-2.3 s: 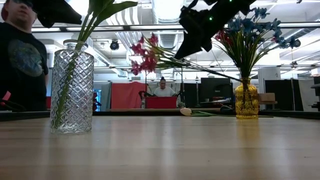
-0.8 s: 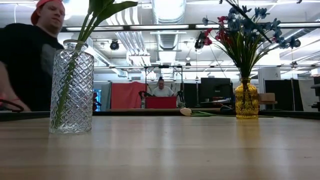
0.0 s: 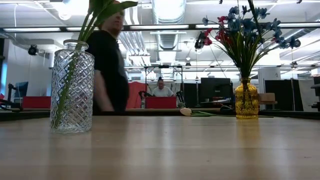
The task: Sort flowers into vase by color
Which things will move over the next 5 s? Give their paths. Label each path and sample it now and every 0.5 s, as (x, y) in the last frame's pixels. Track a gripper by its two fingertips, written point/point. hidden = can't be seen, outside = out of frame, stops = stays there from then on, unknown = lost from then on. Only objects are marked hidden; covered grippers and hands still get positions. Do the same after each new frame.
pink flower bunch: (253, 6) (257, 6) (262, 6) (264, 6) (261, 7) (259, 9) (256, 10) (253, 11) (251, 11) stops
robot's left gripper: outside outside outside (220, 1)/outside (220, 19)/(220, 18) (228, 39)/(227, 37) (235, 51)/(235, 50) (235, 64)/(237, 62) (234, 72)/(240, 69) (234, 77)/(242, 72) (239, 78)/(248, 74)
robot's right gripper: outside outside outside outside outside outside outside outside (249, 3)/(249, 3) (247, 5)/(248, 5) (246, 5)/(246, 5)

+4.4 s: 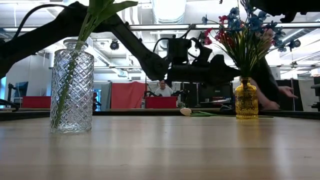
pink flower bunch: (250, 11) (249, 11) (248, 12) (247, 13) (244, 17) (241, 19) (239, 22) (237, 23) (239, 20) (241, 16) (241, 16)
robot's left gripper: (234, 77)/(242, 73) (237, 78)/(246, 74) (243, 79)/(252, 75) (244, 85)/(254, 83) (244, 88)/(254, 85) (245, 90)/(255, 87) (247, 91)/(256, 88) (247, 91)/(256, 89) (246, 89)/(255, 84) (246, 90)/(255, 87) (244, 91)/(254, 88)
robot's right gripper: (248, 4)/(248, 4) (246, 5)/(247, 5) (246, 6)/(246, 6) (246, 7)/(246, 7) (240, 14)/(241, 14) (240, 12)/(240, 12) (234, 15)/(234, 15) (235, 15)/(235, 15) (239, 11)/(239, 11) stops

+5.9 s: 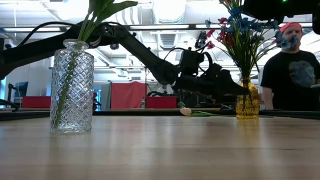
pink flower bunch: (241, 17) (241, 17) (241, 16) (241, 15) (244, 10) (245, 7) (246, 4) (242, 4) (241, 4) (243, 8) (250, 17)
robot's left gripper: (240, 98)/(249, 91) (228, 97)/(237, 91) (226, 93)/(235, 89) (223, 81)/(231, 76) (221, 60)/(229, 51) (214, 58)/(220, 45) (219, 30)/(219, 17) (218, 35)/(219, 25) (214, 50)/(216, 42) (222, 67)/(226, 61) (239, 80)/(246, 73)
robot's right gripper: (238, 9)/(238, 9) (238, 9)/(238, 9) (239, 7)/(239, 7) (240, 8)/(240, 8) outside outside outside outside outside outside (252, 8)/(252, 8)

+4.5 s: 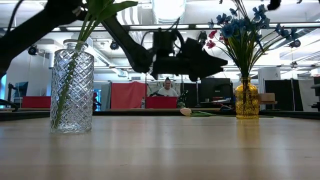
pink flower bunch: (243, 8) (250, 17) (254, 12) (251, 12) (249, 13) (246, 14) (243, 16) (239, 18) (236, 21) (232, 32) (234, 35)
blue flower bunch: (249, 44) (250, 46) (251, 46) (250, 46) (250, 47) (249, 47) (249, 48) (248, 48) (248, 49) (246, 52) (246, 52)
robot's left gripper: (222, 67)/(226, 61) (239, 80)/(246, 73) (247, 84)/(255, 79) (248, 86)/(255, 82) (248, 86)/(255, 83) stops
robot's right gripper: outside (252, 8)/(252, 8) (255, 4)/(255, 4) (249, 9)/(249, 9) (249, 10)/(249, 10) (244, 16)/(244, 16) (240, 14)/(240, 14) (237, 11)/(237, 11) (236, 13)/(236, 13) (231, 33)/(231, 33) (233, 35)/(234, 35)

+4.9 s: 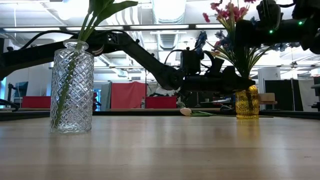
pink flower bunch: (233, 36) (239, 30) (238, 29) (237, 38) (238, 39) (239, 37) (241, 34) (243, 33) stops
robot's left gripper: (249, 88)/(256, 85) (249, 88)/(256, 85) (249, 89)/(255, 86) (249, 89)/(255, 86) (249, 89)/(256, 86) (249, 89)/(255, 86) (248, 94)/(256, 89) (248, 87)/(253, 79) (242, 89)/(247, 82) (243, 87)/(247, 78) (232, 89)/(236, 80)
robot's right gripper: (232, 35)/(232, 35) (233, 28)/(238, 29) (231, 26)/(232, 26) (234, 40)/(234, 40) (236, 46)/(236, 45) (228, 33)/(235, 31) (230, 19)/(239, 18) (233, 12)/(241, 12) (233, 1)/(242, 2) outside outside

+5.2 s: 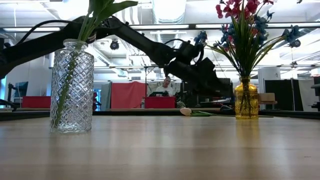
robot's left gripper: (222, 95)/(228, 89) (205, 103)/(214, 96) (193, 97)/(197, 100) (195, 95)/(199, 98) (188, 100)/(193, 100) (183, 87)/(192, 86) (178, 44)/(186, 40) (163, 33)/(161, 34) (163, 52)/(159, 55) (168, 44)/(166, 47) (156, 13)/(159, 9)
robot's right gripper: outside outside outside outside outside outside outside outside outside outside (208, 14)/(216, 14)

